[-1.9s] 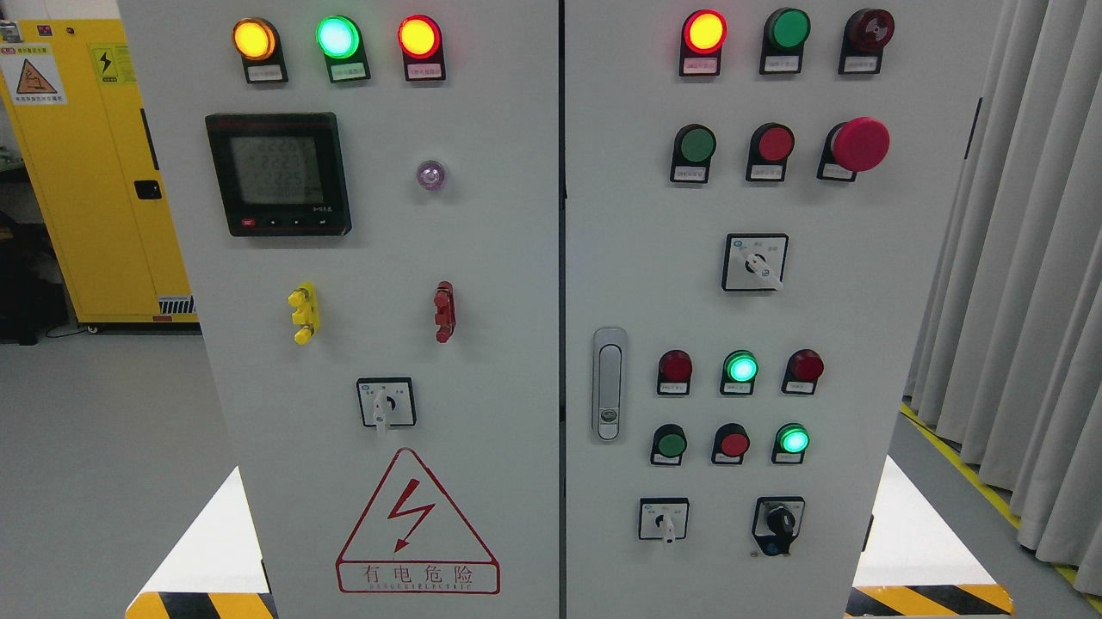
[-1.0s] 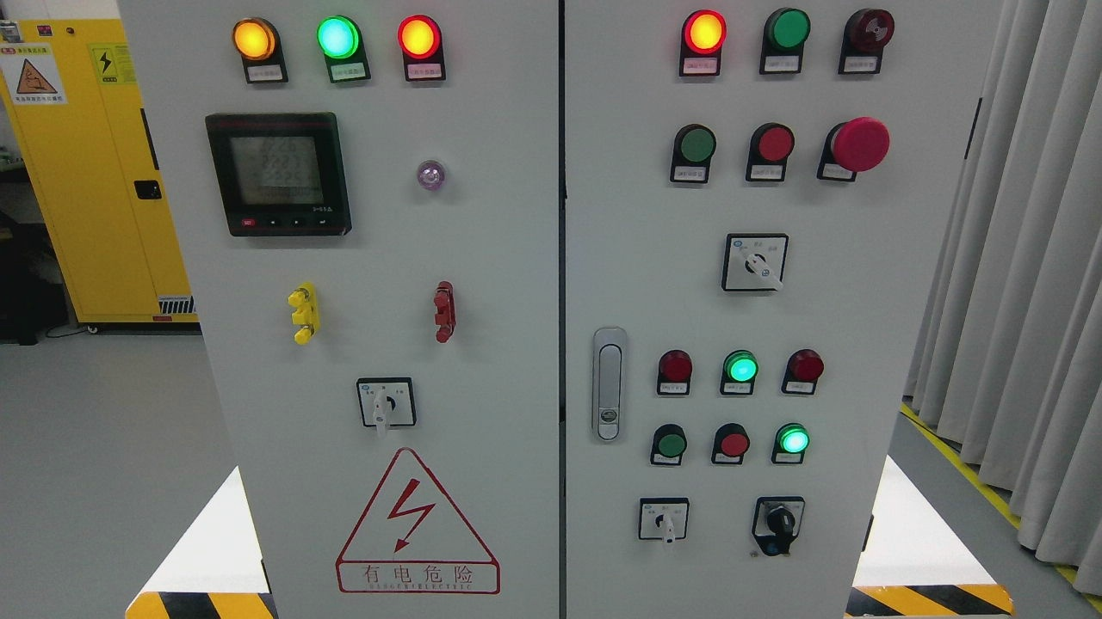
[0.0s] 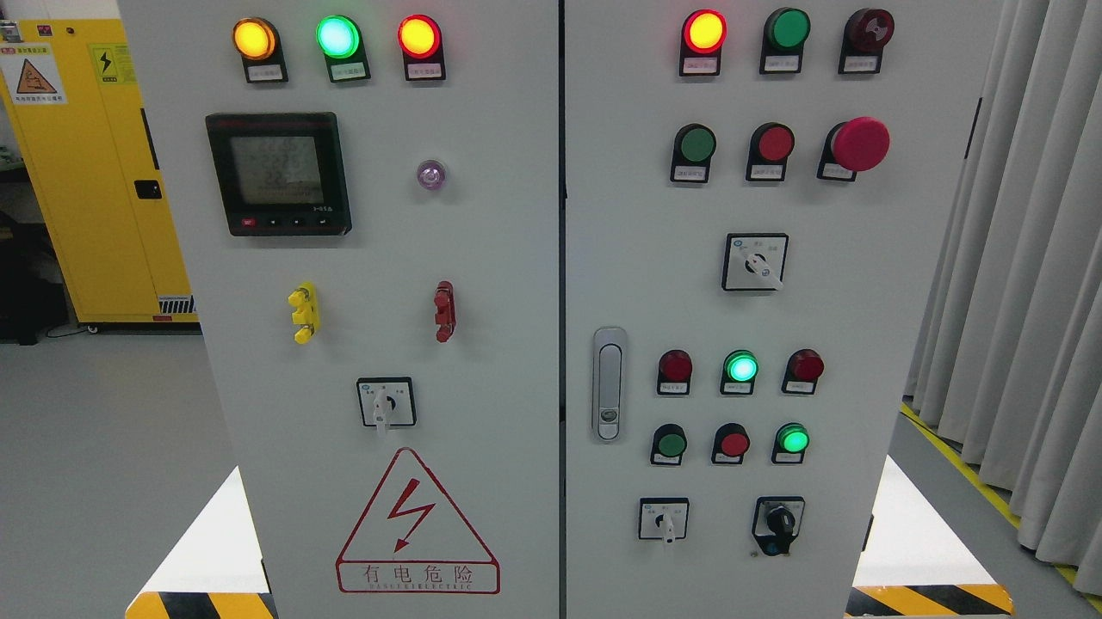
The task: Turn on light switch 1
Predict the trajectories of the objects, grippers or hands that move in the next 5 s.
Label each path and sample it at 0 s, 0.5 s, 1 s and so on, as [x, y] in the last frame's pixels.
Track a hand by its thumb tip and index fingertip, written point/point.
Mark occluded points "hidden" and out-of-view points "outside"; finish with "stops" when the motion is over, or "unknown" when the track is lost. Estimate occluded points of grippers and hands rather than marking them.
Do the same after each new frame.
grey robot hand: outside outside outside outside outside [327, 586]/[305, 595] [342, 553]/[319, 561] [365, 513]/[340, 520] [376, 485]/[350, 495] [382, 469]/[356, 481] [387, 459]/[362, 471]

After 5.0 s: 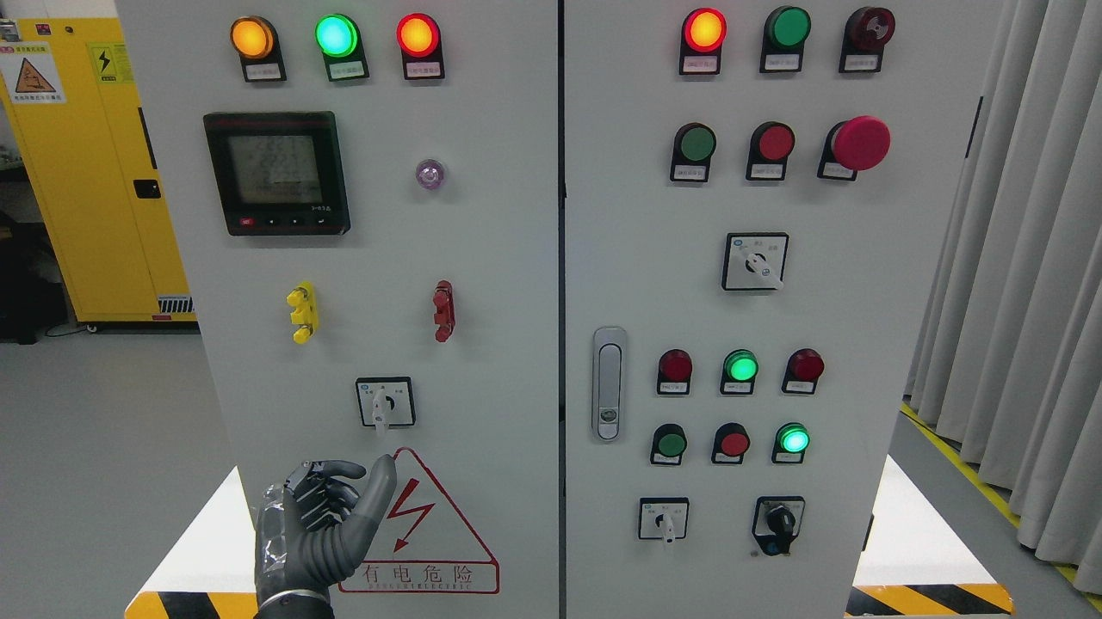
grey robot hand: [387, 459]/[362, 471] [391, 444]/[365, 454] [391, 434]/[366, 445] [393, 424]/[369, 436] [396, 415]/[372, 428] [397, 412]/[372, 425] stops

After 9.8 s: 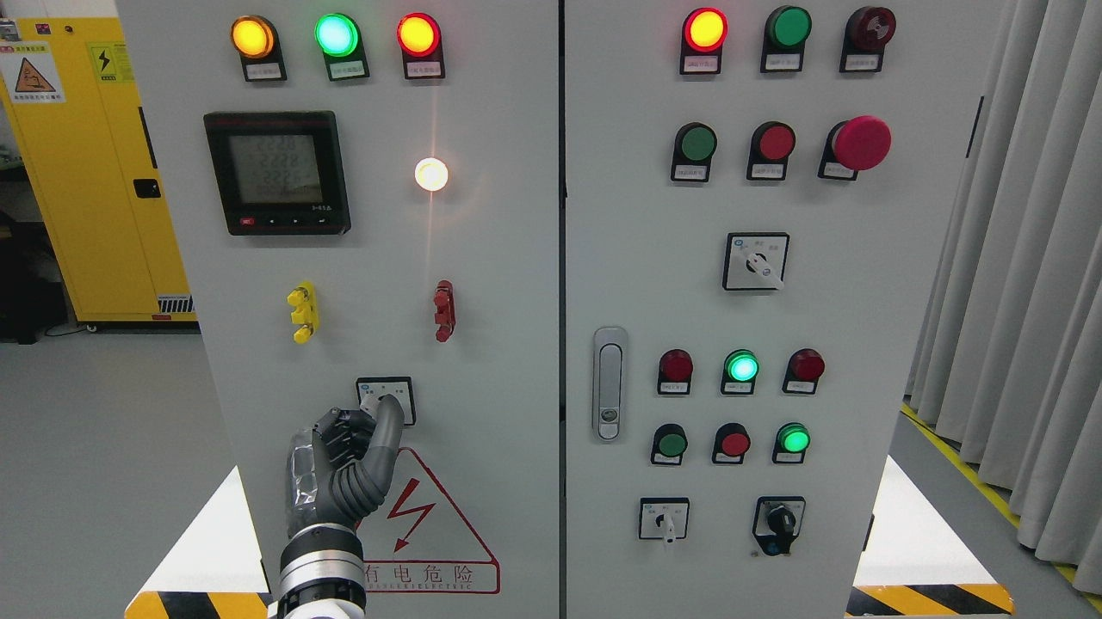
grey robot hand: [387, 397]/[372, 418] [386, 397]/[372, 419] [386, 401]/[371, 425] [388, 412]/[370, 439] [378, 453]/[358, 479] outside outside outside outside outside outside

